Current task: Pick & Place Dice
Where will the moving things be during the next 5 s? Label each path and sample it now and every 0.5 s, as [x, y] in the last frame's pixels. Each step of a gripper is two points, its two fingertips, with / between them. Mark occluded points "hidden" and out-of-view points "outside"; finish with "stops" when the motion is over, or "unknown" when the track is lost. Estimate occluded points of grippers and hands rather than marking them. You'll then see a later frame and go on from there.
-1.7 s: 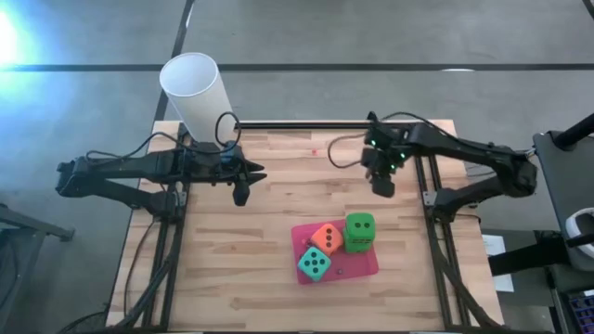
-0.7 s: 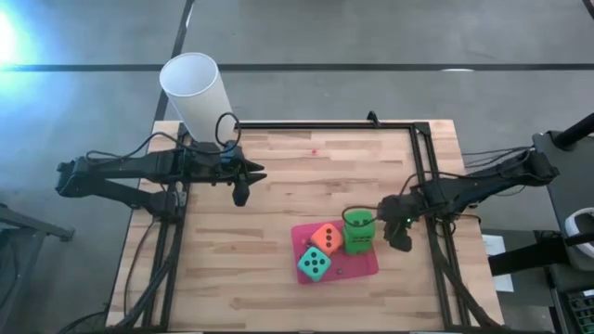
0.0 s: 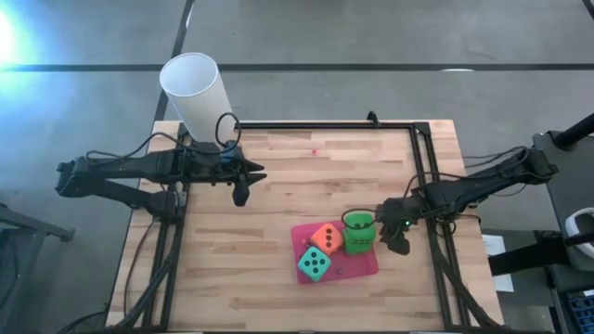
robot's right gripper: [380, 241]/[380, 236] [378, 240]/[378, 235] [385, 236]/[385, 231] [380, 209]/[381, 204] [363, 178]/[366, 173] [329, 173]/[331, 168] [313, 158]/[315, 154] [307, 154]/[309, 150] [312, 153]/[316, 149] [315, 149]/[320, 141] [313, 154]/[318, 147]

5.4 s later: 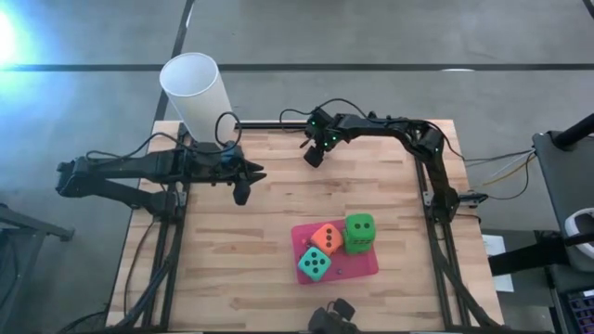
robot's right gripper: [311, 155]/[316, 148] [311, 154]/[315, 149] [313, 153]/[314, 151] [314, 147]/[316, 146] [307, 166]/[307, 164] [306, 202]/[305, 200] [312, 220]/[311, 218] [311, 224]/[309, 222] [306, 227]/[305, 225] stops

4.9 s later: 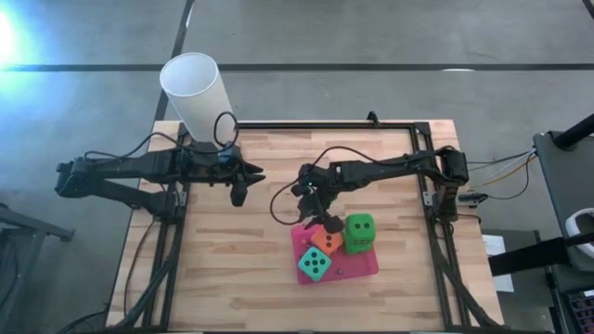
robot's right gripper: [305, 229]/[300, 223] [305, 233]/[300, 228] [297, 220]/[294, 215] [309, 196]/[308, 193] [343, 183]/[343, 181] [378, 202]/[378, 201] [392, 211]/[392, 211] [398, 225]/[398, 225] [389, 236]/[389, 236] [381, 246]/[381, 246] [377, 250]/[377, 250]

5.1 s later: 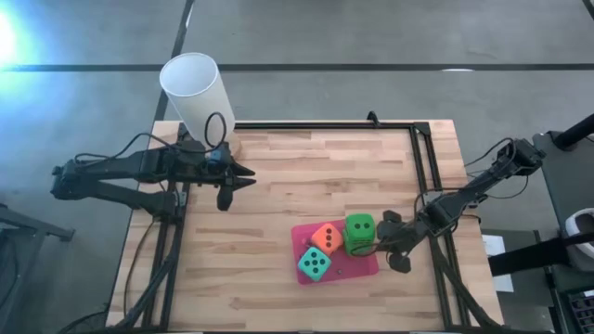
pink tray: [334, 251] [333, 251] [333, 251] [331, 252] [317, 252] [304, 252] stops
large green die: [359, 233] [358, 234] [358, 234] [355, 234] [341, 237] [328, 240] stops
large orange die: [327, 239] [325, 239] [325, 239] [323, 239] [311, 239] [300, 239] stops
large teal die: [314, 263] [312, 263] [312, 263] [309, 263] [296, 261] [283, 260] stops
robot's right gripper: [376, 250]/[376, 250] [372, 252]/[372, 252] [379, 252]/[379, 252] [373, 256]/[373, 256] [363, 263]/[363, 263] [345, 265]/[345, 265] [345, 263]/[345, 263] [348, 258]/[348, 258] [359, 244]/[359, 244] [367, 208]/[367, 208] [365, 206]/[366, 205]

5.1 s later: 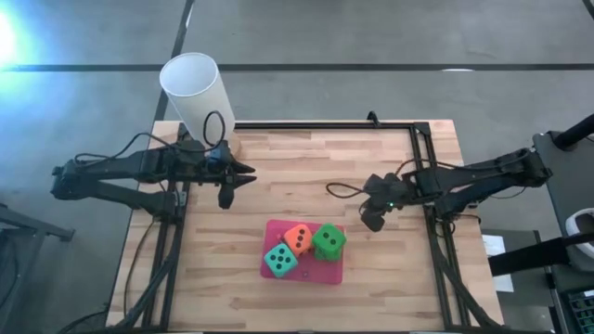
robot's right gripper: [364, 207]/[365, 205] [360, 215]/[366, 209] [356, 217]/[360, 212] [355, 219]/[359, 214] [356, 219]/[359, 215] [356, 218]/[357, 216] [355, 209]/[356, 207] [342, 181]/[344, 179] [324, 188]/[325, 186] [314, 204]/[314, 201] [308, 218]/[309, 215]

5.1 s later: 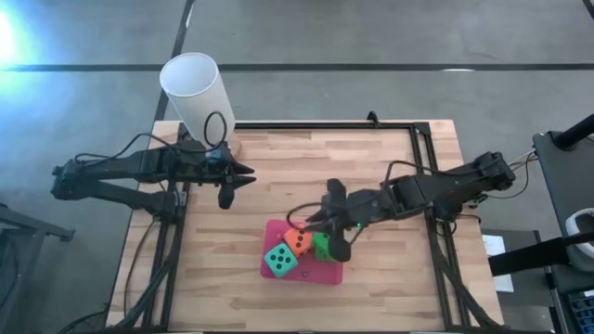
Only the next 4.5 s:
robot's right gripper: [307, 225]/[307, 222] [311, 263]/[310, 260] [314, 262]/[313, 259] [298, 253]/[297, 250] [299, 257]/[295, 248] [301, 250]/[298, 241] [309, 248]/[307, 239] [311, 247]/[309, 239] [311, 248]/[308, 238] [309, 243]/[307, 234]

